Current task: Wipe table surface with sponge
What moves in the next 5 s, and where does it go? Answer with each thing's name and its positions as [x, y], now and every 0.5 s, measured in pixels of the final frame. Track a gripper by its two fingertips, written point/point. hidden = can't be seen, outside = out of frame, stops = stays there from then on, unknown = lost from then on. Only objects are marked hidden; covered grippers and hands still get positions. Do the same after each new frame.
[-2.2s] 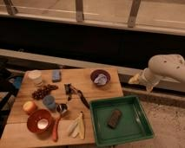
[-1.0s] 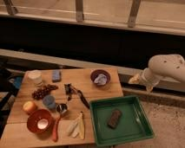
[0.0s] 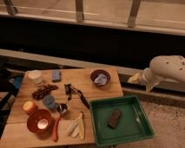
robot's right gripper: [131, 82]/[149, 90] [121, 75]/[138, 81] [100, 76]/[117, 80] [96, 79]/[114, 81] [102, 78]/[120, 80] [91, 74]/[108, 74] [73, 67]/[89, 67] [67, 66]/[82, 66] [70, 67]/[85, 67] [63, 66]/[77, 66] [56, 66]/[69, 66]

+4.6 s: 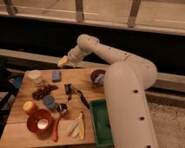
blue sponge: [57, 76] [57, 76] [57, 76] [57, 76] [57, 76] [57, 76] [57, 76] [57, 76] [56, 76] [53, 77] [51, 76]
robot's right gripper: [61, 65]/[75, 66] [56, 66]/[69, 66] [57, 67]/[70, 67] [55, 68]/[68, 68] [53, 71]/[66, 71] [52, 72]/[65, 73] [53, 73]/[65, 73] [52, 74]/[65, 74] [51, 75]/[63, 76] [52, 76]/[61, 77] [56, 78]/[57, 78]

